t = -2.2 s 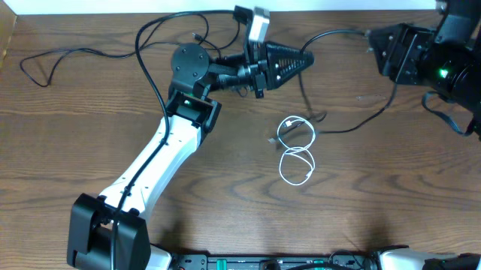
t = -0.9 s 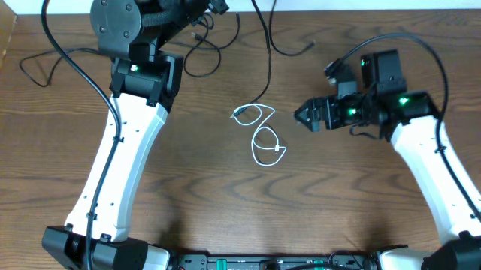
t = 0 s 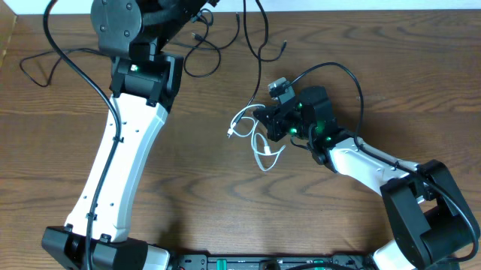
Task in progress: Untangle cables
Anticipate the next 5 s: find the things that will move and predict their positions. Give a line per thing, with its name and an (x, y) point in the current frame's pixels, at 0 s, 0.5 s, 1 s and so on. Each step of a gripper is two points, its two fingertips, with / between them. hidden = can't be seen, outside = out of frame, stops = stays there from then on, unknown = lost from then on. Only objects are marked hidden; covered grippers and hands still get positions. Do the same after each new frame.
short black cable: (259, 45) (242, 36) (223, 43) (205, 50) (200, 64) (214, 88) (198, 95) (156, 99) (110, 107) (77, 117) (68, 124)
white cable: (256, 136) (292, 131) (301, 136) (309, 140) (314, 143) stops
robot's left gripper: outside outside outside outside outside (204, 41)/(205, 41) (181, 53)/(182, 53) (96, 66)/(97, 65) (41, 90)/(42, 89) (8, 116)/(9, 115) outside/(6, 115)
robot's right gripper: (255, 113)/(255, 113) (302, 118)/(302, 118) (283, 147)/(283, 147) (324, 125)/(324, 125) (320, 122)/(320, 122) (311, 119)/(311, 119) (310, 122)/(310, 122) (310, 122)/(310, 122) (315, 122)/(315, 122) (325, 132)/(325, 132) (326, 130)/(326, 130)

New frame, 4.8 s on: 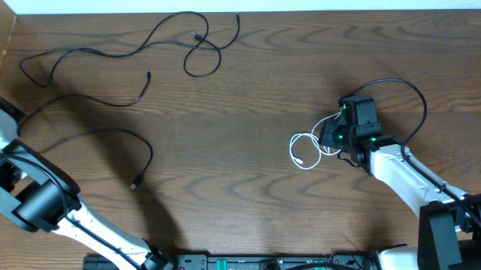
short black cable: (68, 124) (68, 124) (68, 124) (68, 124) (62, 127) (47, 133) stops
robot's left gripper: outside/(2, 115) outside/(17, 93) (37, 141)/(52, 119) (44, 151)/(50, 141) (19, 147)/(20, 146) outside outside/(9, 112) (53, 155)/(70, 122) (77, 179)/(89, 154) (88, 168)/(101, 144) (94, 165)/(102, 153)
robot's right gripper: (326, 130)/(326, 130) (326, 130)/(326, 130) (326, 131)/(326, 131) (326, 130)/(326, 130) (326, 130)/(326, 130) (326, 130)/(326, 130) (325, 130)/(327, 130) (314, 119)/(340, 126) stops

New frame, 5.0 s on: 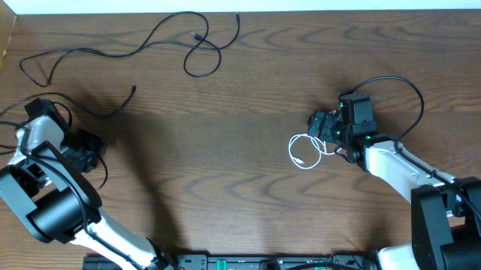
short black cable: (48, 133) (54, 133) (65, 123) (63, 121) (64, 121) (64, 121) (65, 121) (66, 121) stops
robot's left gripper: (94, 165)/(102, 153) (101, 154)/(101, 153) (107, 120)/(107, 119) (94, 107)/(100, 86) (110, 78)/(125, 62) (124, 93)/(126, 92) (128, 102)/(129, 101) (121, 107)/(122, 107) (92, 125)/(119, 111) (97, 162)/(118, 143) (117, 148)/(126, 138)

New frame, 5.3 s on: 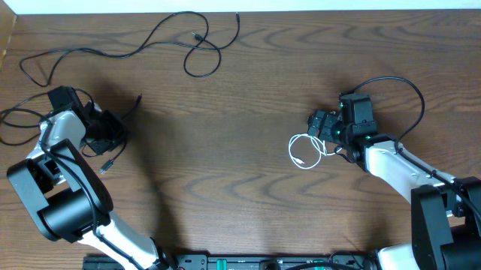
white cable: (314, 143) (314, 143) (314, 143) (314, 143) (314, 143) (314, 143) (314, 143) (312, 143) (293, 143) (275, 143) (277, 147)
robot's left gripper: (122, 137)/(128, 131) (127, 124)/(132, 118) (108, 136)/(109, 135) (122, 139)/(123, 139) (125, 124)/(126, 124) (111, 118)/(125, 106) (152, 114)/(171, 100) (180, 113)/(203, 105) (180, 113)/(202, 105) (191, 107)/(211, 99) (192, 105)/(211, 96)
robot's right gripper: (311, 119)/(341, 128) (311, 119)/(341, 128) (311, 119)/(341, 128) (311, 118)/(341, 128) (311, 118)/(341, 128) (310, 118)/(339, 128) (317, 110)/(338, 115) (319, 133)/(334, 139) (298, 113)/(298, 113) (278, 131)/(278, 131) (277, 133)/(277, 133)

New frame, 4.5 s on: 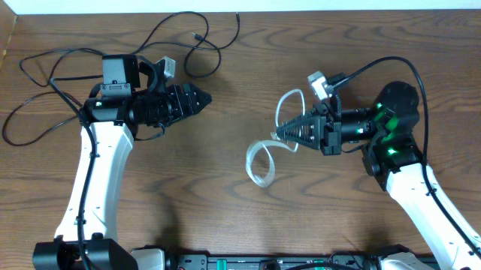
white cable: (274, 143) (278, 147) (282, 151) (284, 154) (284, 154) (284, 154) (284, 153) (284, 150) (296, 111) (278, 103) (280, 102)
robot's left gripper: (191, 106)/(211, 98) (192, 106)/(211, 96) (189, 106)/(209, 96) (225, 119)/(247, 115) (279, 151)/(297, 154) (280, 146)/(293, 148) (286, 146)/(290, 146) (288, 143)/(289, 143) (295, 93)/(297, 94) (285, 79)/(287, 80) (286, 78)/(287, 79)
robot's right gripper: (278, 135)/(278, 135) (278, 135)/(278, 135) (283, 144)/(302, 143) (323, 117)/(360, 127) (344, 117)/(379, 132) (344, 117)/(379, 132) (344, 117)/(379, 132) (344, 118)/(379, 133) (342, 120)/(378, 134) (302, 122)/(331, 124) (291, 119)/(323, 121)

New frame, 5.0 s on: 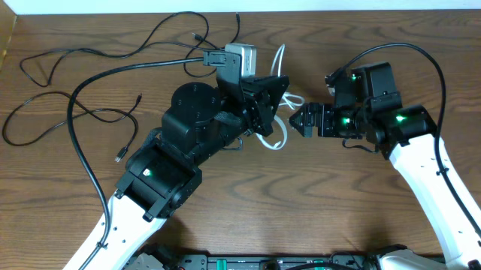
white cable: (280, 102) (286, 101) (289, 108) (283, 110) (270, 112) (238, 121) (228, 119) (242, 119) (246, 123) (248, 126) (250, 125)
robot's left gripper: (286, 78)/(287, 79) (286, 76)/(288, 77) (270, 81)/(271, 81) (233, 95)/(235, 94) (222, 85)/(223, 85) (223, 87)/(224, 86) (232, 75)/(234, 74) (243, 78)/(244, 77) (252, 79)/(253, 79) (241, 80)/(242, 79) (235, 79)/(236, 78)
robot's right gripper: (291, 119)/(323, 121) (272, 122)/(301, 127) (335, 131)/(365, 138) (352, 114)/(378, 132) (343, 113)/(372, 131) (321, 115)/(341, 117) (283, 129)/(295, 101) (255, 120)/(265, 93) (253, 105)/(258, 97) (255, 106)/(258, 101) (256, 104)/(257, 103)

